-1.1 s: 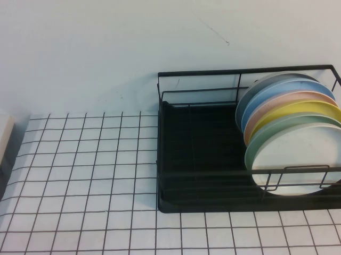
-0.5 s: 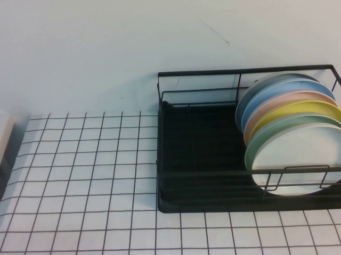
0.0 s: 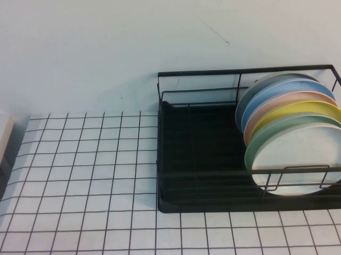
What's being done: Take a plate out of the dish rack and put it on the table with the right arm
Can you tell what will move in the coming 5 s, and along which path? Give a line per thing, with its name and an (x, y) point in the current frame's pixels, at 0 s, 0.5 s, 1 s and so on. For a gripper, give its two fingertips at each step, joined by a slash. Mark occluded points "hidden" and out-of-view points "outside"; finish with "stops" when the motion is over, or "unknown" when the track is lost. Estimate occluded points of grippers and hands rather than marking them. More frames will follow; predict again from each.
white plate: (302, 159) (302, 159) (302, 159) (302, 159) (302, 159) (302, 158) (303, 153) (304, 148) (308, 133) (316, 105) (278, 219)
right gripper: outside outside outside outside outside outside outside outside (327, 123)/(333, 109) outside (311, 240)/(314, 249)

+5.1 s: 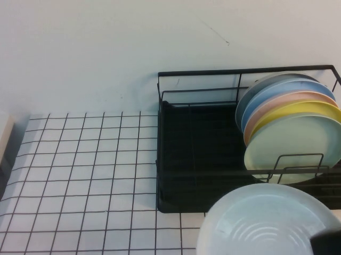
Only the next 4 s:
white plate: (271, 242) (272, 248) (266, 250) (261, 251) stops
right gripper: (311, 240)/(314, 249) (303, 244)/(308, 251) (310, 230)/(316, 238) (325, 188)/(331, 197) outside outside outside outside outside

